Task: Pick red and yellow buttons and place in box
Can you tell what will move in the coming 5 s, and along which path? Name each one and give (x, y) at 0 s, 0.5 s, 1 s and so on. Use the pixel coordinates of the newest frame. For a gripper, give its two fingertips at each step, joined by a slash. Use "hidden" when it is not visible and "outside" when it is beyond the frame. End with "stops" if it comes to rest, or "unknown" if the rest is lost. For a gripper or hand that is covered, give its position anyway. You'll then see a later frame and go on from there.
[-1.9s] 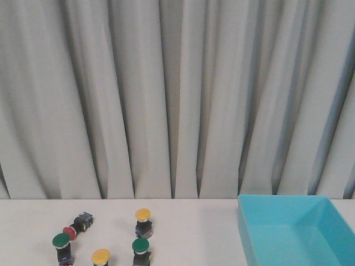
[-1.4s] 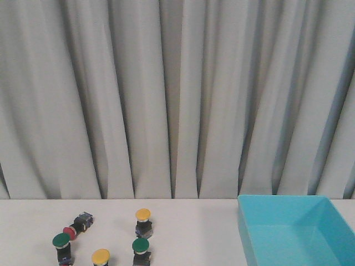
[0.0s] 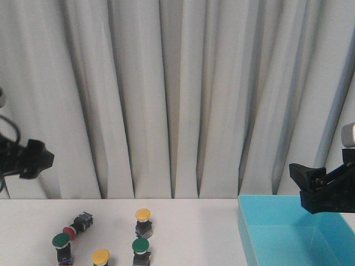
red push button: hidden hidden hidden hidden hidden hidden hidden hidden (165, 202) (186, 217) (202, 227)
robot's left gripper: (6, 154)/(43, 159) (44, 212)/(72, 214) (48, 246)/(75, 249) (46, 265)/outside outside outside outside (76, 230)/(88, 233) (163, 198)/(168, 210) (179, 211)/(182, 226) (202, 224)/(205, 243)
robot's right gripper: (297, 170)/(335, 160) (292, 199)/(327, 192) (294, 203)/(329, 197) (294, 204)/(329, 197) (294, 204)/(329, 198) (294, 205)/(329, 199) (294, 205)/(329, 199) (294, 204)/(328, 194) (216, 247)/(235, 206) (199, 263)/(215, 215) outside/(217, 220)

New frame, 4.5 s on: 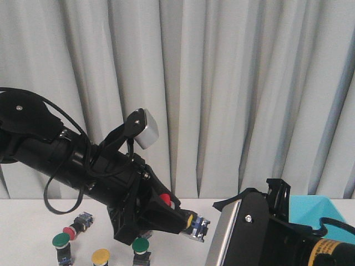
red push button: (185, 217) (202, 227) (201, 219) (203, 217) (204, 216) (211, 203) (257, 175) (308, 186) (290, 253) (279, 258) (278, 258)
robot's left gripper: (179, 211)/(182, 226) (202, 225)/(205, 243) (200, 217)/(204, 235) (204, 213)/(210, 229) (205, 210)/(215, 232) (206, 167)/(222, 190) (92, 69)/(105, 77) (57, 120)/(57, 120) (58, 123)/(58, 123) (60, 120)/(60, 120) (34, 97)/(53, 105)
robot's right gripper: (199, 263)/(215, 216) outside/(217, 220) (198, 252)/(213, 219) (200, 242)/(209, 222) (199, 242)/(209, 222) (199, 242)/(209, 222) (263, 160)/(276, 150) (297, 224)/(309, 222) outside (268, 260)/(291, 260) (288, 149)/(316, 148)

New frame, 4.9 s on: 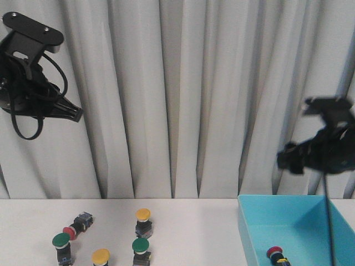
yellow push button: (101, 261) (101, 261) (101, 261) (101, 261) (101, 261) (100, 262) (100, 243) (147, 153) (159, 141) (182, 159) (194, 166)
robot's left gripper: (43, 101)/(54, 106) (62, 144)/(90, 154) (86, 228)/(111, 236) (90, 250)/(114, 257) (92, 254)/(115, 261) (94, 261)/(112, 265) (96, 238)/(108, 243) (134, 144)/(142, 153) (152, 130)/(157, 145) (181, 152)/(186, 171) (181, 152)/(187, 171)
robot's right gripper: (281, 168)/(307, 167) (312, 128)/(344, 125) (311, 126)/(342, 124) (311, 128)/(342, 125) (310, 128)/(342, 126) (309, 129)/(340, 126) (300, 130)/(329, 123) (249, 166)/(256, 134) (203, 190)/(211, 147) (197, 189)/(206, 148) (196, 195)/(205, 153)

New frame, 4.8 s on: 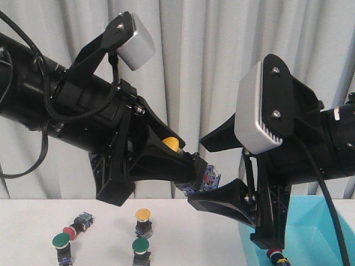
yellow push button: (191, 167) (198, 166) (204, 163) (205, 155) (206, 152) (202, 155) (218, 134) (290, 137) (311, 205) (305, 256) (304, 260)
robot's left gripper: (181, 152)/(186, 171) (186, 151)/(192, 170) (190, 150)/(198, 167) (193, 143)/(203, 157) (193, 138)/(204, 150) (189, 130)/(210, 151) (115, 46)/(141, 65) outside/(15, 85) outside/(11, 95) outside/(10, 96) outside/(8, 99)
robot's right gripper: (196, 192)/(205, 151) (196, 195)/(204, 153) (196, 195)/(204, 154) (194, 187)/(199, 163) (192, 186)/(197, 162) (192, 186)/(197, 162) (212, 175)/(220, 155) (291, 151)/(307, 145) (312, 226)/(326, 225) outside (299, 259)/(320, 257)

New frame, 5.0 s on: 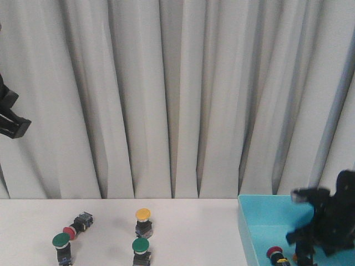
robot's left gripper: outside/(8, 99) outside/(4, 92) (14, 92)/(14, 92) (14, 92)/(14, 92) outside outside outside outside stops
robot's right gripper: (299, 256)/(319, 254) (333, 80)/(342, 79) (349, 58)/(349, 58) (349, 58)/(349, 58) (349, 58)/(349, 58) (349, 58)/(349, 58) (349, 59)/(349, 59) (349, 59)/(349, 59) (349, 59)/(349, 59) outside outside

